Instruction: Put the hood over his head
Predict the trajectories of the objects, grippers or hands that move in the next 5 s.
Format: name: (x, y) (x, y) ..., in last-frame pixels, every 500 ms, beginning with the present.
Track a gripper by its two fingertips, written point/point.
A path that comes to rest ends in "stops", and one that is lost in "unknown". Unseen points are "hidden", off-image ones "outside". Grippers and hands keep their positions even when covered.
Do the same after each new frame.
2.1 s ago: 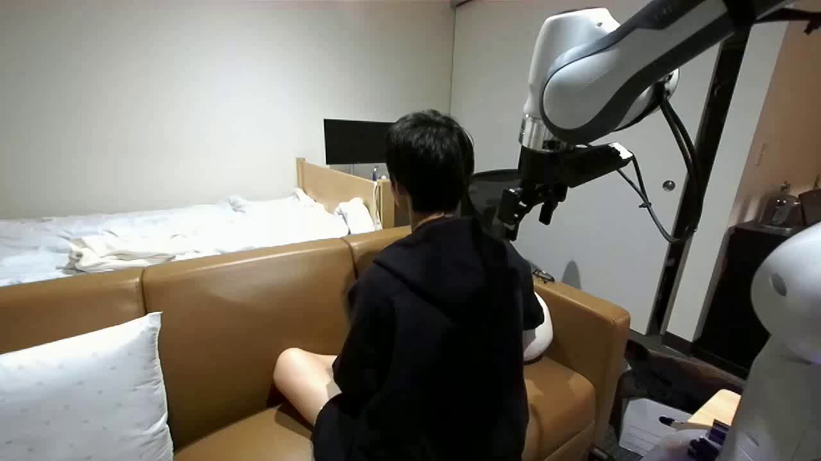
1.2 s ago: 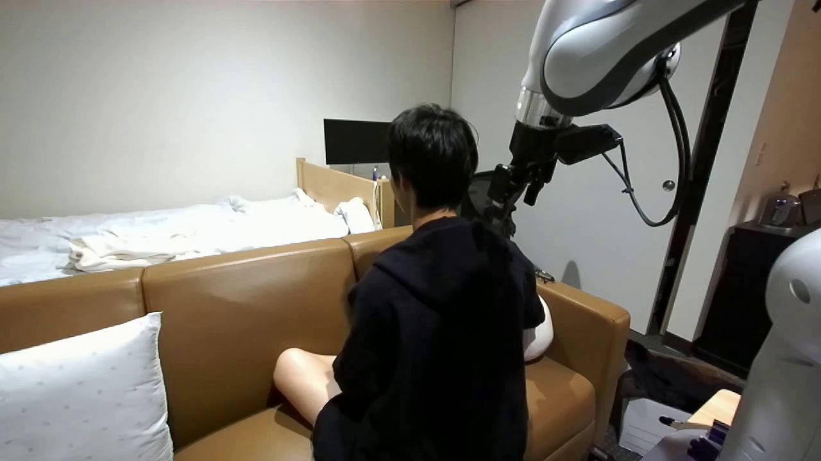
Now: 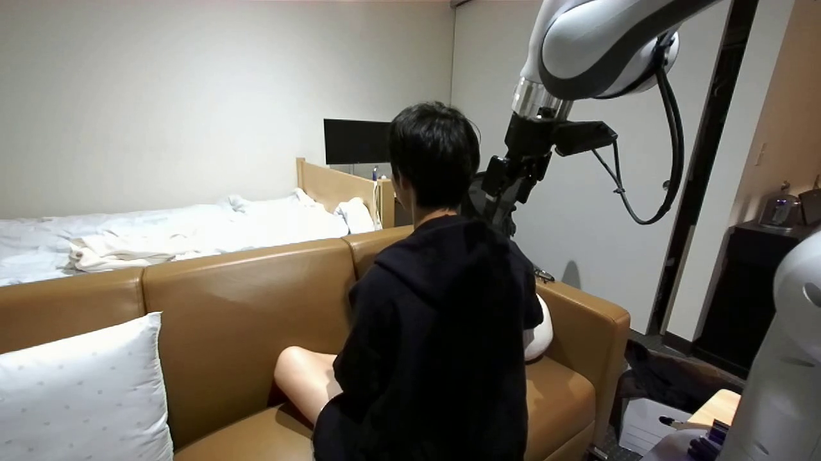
gripper: (519, 202)/(491, 212) (505, 195)/(484, 197) (524, 198)/(519, 205) (533, 201)/(529, 209) (526, 194)/(525, 209) (509, 208)/(511, 229) (506, 212)/(510, 233) (491, 199)/(495, 223) (460, 200)/(467, 229) (455, 206)/(461, 234) (455, 206)/(461, 234)

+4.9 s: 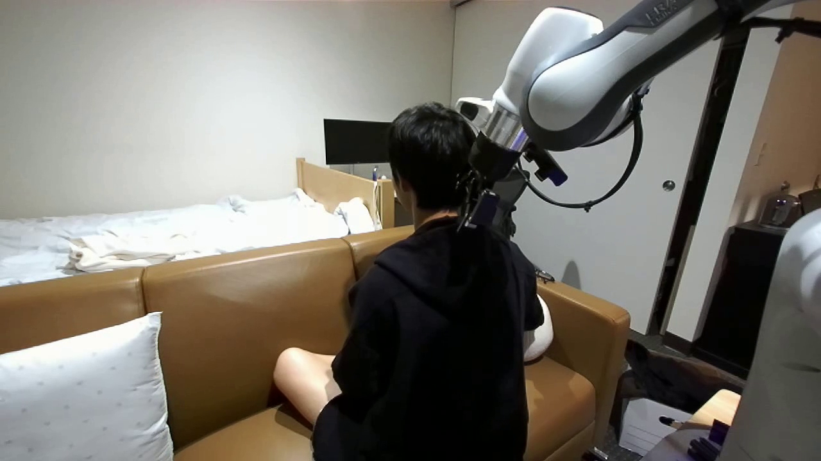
black hoodie hood: (445, 262) (445, 262) (445, 262) (445, 262) (445, 262) (445, 262) (446, 261) (451, 253) (462, 238) (465, 229) (466, 230)
gripper: (455, 206)/(461, 234) (455, 206)/(461, 234) (454, 206)/(461, 234) (454, 206)/(461, 234) (454, 211)/(458, 233) (454, 221)/(456, 228) (457, 227)/(457, 227) (463, 210)/(463, 211) (475, 169)/(475, 169) (478, 154)/(478, 154) (478, 164)/(478, 164)

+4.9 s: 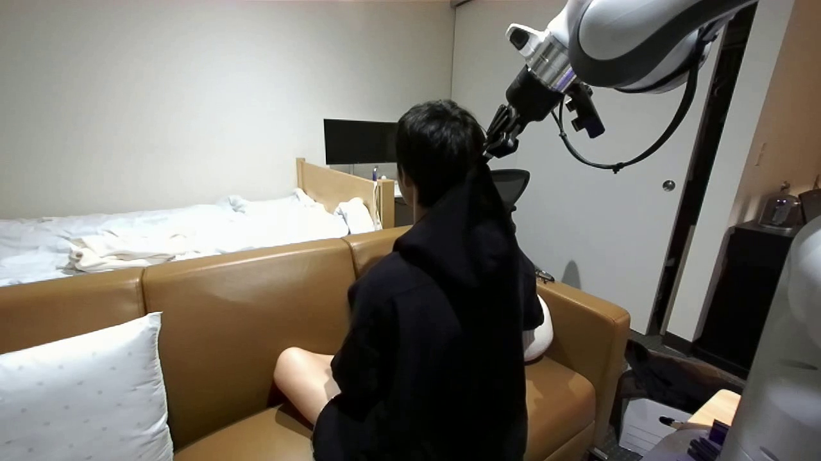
black hoodie hood: (464, 234) (469, 216) (455, 243) (448, 256) stops
gripper: (478, 163)/(478, 164) (483, 144)/(482, 144) (491, 99)/(491, 99) (496, 100)/(493, 109) (498, 94)/(494, 111) (488, 102)/(485, 126) (471, 129)/(469, 148) (482, 149)/(480, 168) (491, 178)/(490, 198) (490, 184)/(487, 203) (484, 202)/(484, 222)

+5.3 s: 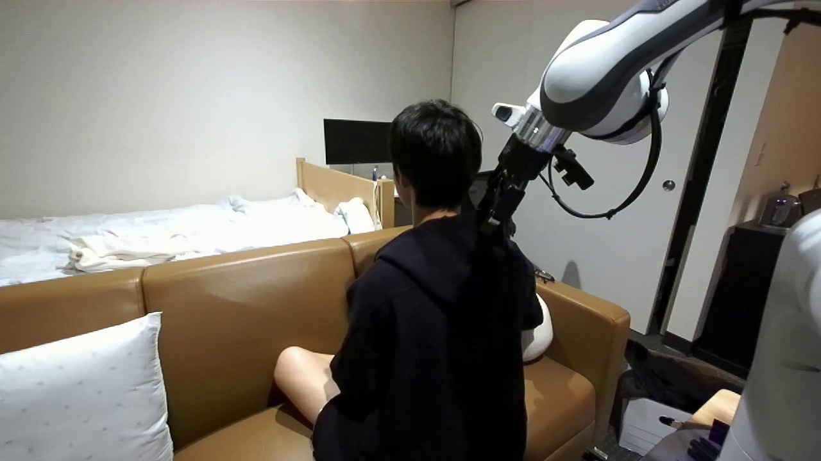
black hoodie hood: (448, 256) (448, 256) (448, 256) (448, 256) (449, 251) (453, 242) (465, 222) (470, 219) (479, 211) (491, 189) (498, 175)
gripper: (482, 211)/(484, 232) (482, 213)/(484, 234) (481, 214)/(484, 235) (479, 225)/(480, 236) (477, 227)/(477, 228) (477, 205)/(477, 206) (481, 162)/(481, 163) (477, 162)/(477, 162) (499, 152)/(500, 153) (512, 116)/(513, 117) (516, 92)/(517, 92)

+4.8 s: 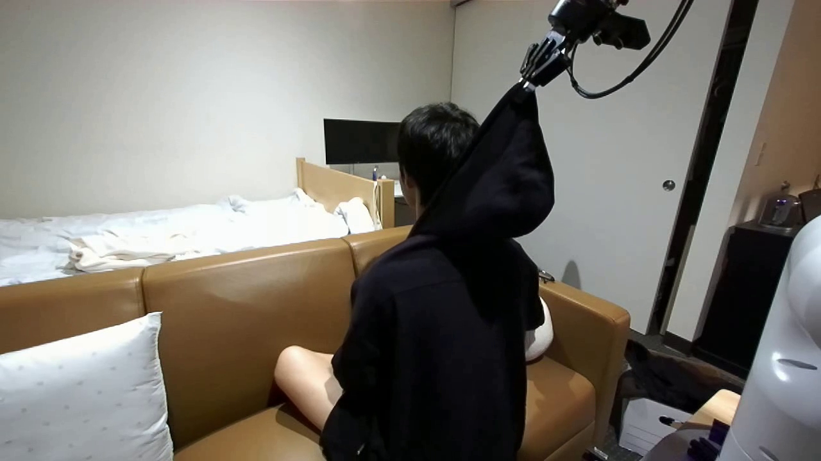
black hoodie hood: (496, 178) (501, 171) (505, 164) (505, 165) (489, 172) (481, 171) (475, 168) (469, 166) (460, 166) (451, 166) (445, 168)
gripper: (515, 102)/(516, 102) (523, 82)/(523, 82) (524, 83)/(524, 84) (522, 91)/(522, 91) (492, 100)/(492, 100) (473, 107)/(473, 107) (482, 93)/(482, 93) (468, 102)/(468, 103) (439, 101)/(439, 101) (439, 106)/(439, 107) (454, 122)/(453, 122)

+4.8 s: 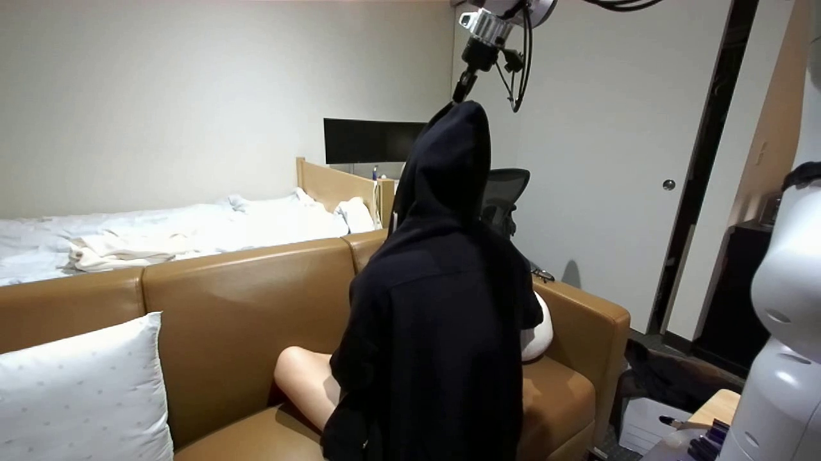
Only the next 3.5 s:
gripper: (452, 116)/(452, 116) (450, 131)/(450, 131) (452, 132)/(449, 135) (463, 118)/(455, 124) (479, 92)/(464, 98) (485, 92)/(466, 95) (503, 90)/(481, 92) (518, 128)/(497, 128)

